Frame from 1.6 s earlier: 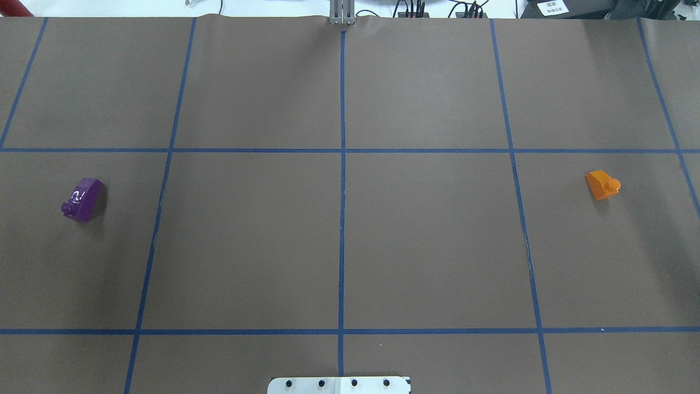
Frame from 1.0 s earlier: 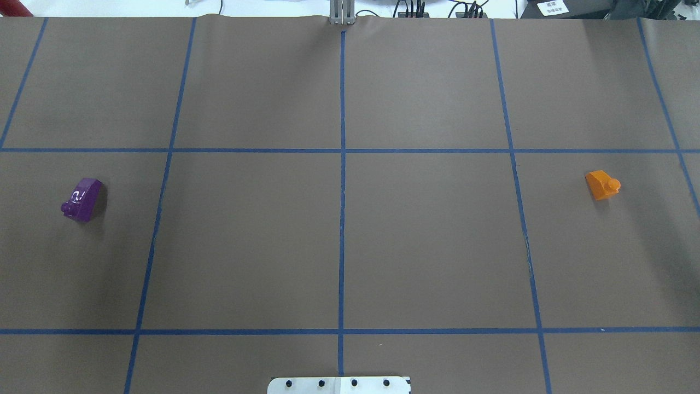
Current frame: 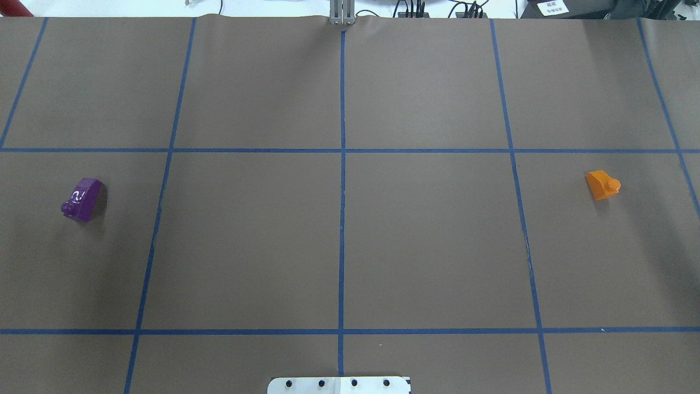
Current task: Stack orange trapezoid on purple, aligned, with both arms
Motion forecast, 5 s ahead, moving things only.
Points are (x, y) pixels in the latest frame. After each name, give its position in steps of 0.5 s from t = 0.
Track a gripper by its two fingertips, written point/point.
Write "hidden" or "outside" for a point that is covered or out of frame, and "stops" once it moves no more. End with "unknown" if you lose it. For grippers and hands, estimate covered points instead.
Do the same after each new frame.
purple trapezoid block: (83, 199) (83, 199) (83, 199) (83, 199) (83, 199) (134, 191) (189, 182) (302, 198) (338, 212) (341, 218) (342, 221)
robot's left gripper: outside outside (5, 164)/(44, 170) (52, 191)/(90, 195) (65, 204)/(98, 209) (87, 205)/(101, 207) (179, 188)/(194, 189) (295, 203)/(310, 203) (332, 220)/(347, 220) (334, 225)/(349, 226) (335, 229)/(350, 229)

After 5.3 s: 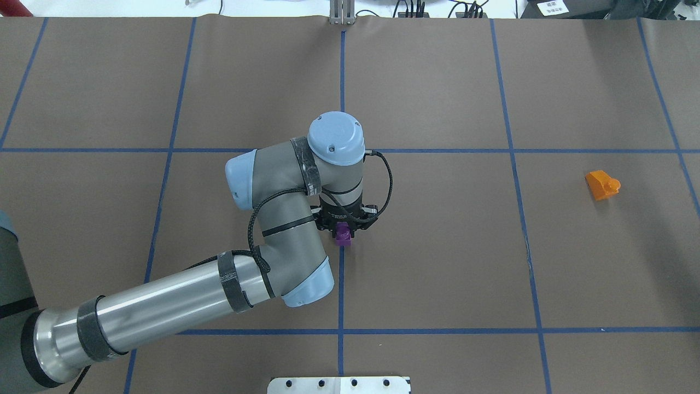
orange trapezoid block: (603, 185) (603, 185) (603, 185) (603, 185) (603, 185) (603, 185) (589, 183) (539, 175) (490, 168) (437, 169) (376, 194)
robot's left gripper: (335, 233)/(350, 233) (327, 229)/(358, 229) (312, 192)/(353, 190) (307, 182)/(349, 179) (307, 181)/(348, 178) (307, 182)/(348, 179) (306, 181)/(348, 178) (285, 167)/(327, 165) (205, 152)/(247, 155) (123, 140)/(163, 147) (100, 142)/(141, 149)
robot's right gripper: outside outside (646, 177)/(685, 174) (609, 191)/(646, 186) (593, 193)/(630, 188) (585, 194)/(620, 188) (591, 196)/(612, 193) (583, 184)/(596, 183) (516, 160)/(530, 160) (409, 179)/(425, 180) (351, 205)/(367, 207)

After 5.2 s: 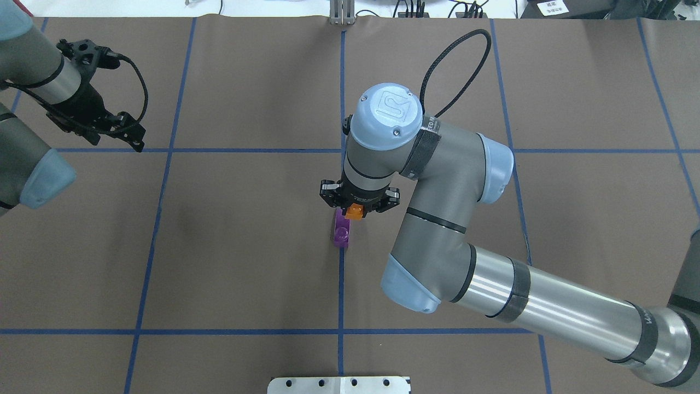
orange trapezoid block: (354, 204) (346, 216) (344, 221) (343, 224) (344, 226) stops
robot's right gripper: (344, 213)/(361, 215) (336, 226)/(352, 227) (334, 230)/(350, 231) (334, 234)/(350, 235) (335, 235)/(351, 236) (336, 238)/(352, 238) stops

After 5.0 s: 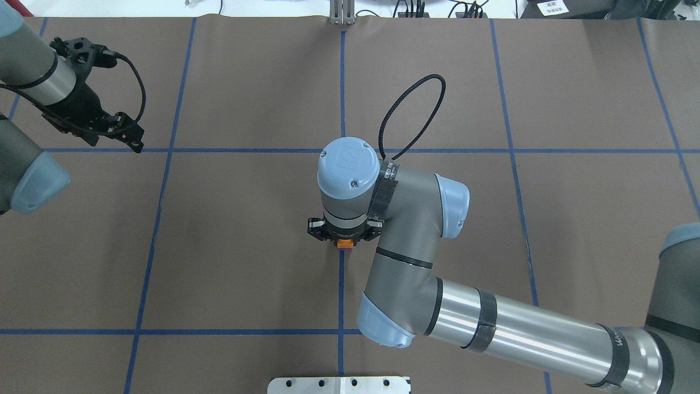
robot's left gripper: (98, 142)/(139, 149) (98, 143)/(140, 150) (98, 141)/(139, 148) (56, 128)/(98, 136) outside outside outside stops
robot's right gripper: (336, 243)/(352, 243) (320, 235)/(363, 235) (352, 201)/(399, 206) (476, 163)/(524, 168) (623, 137)/(672, 134) outside outside outside outside outside outside

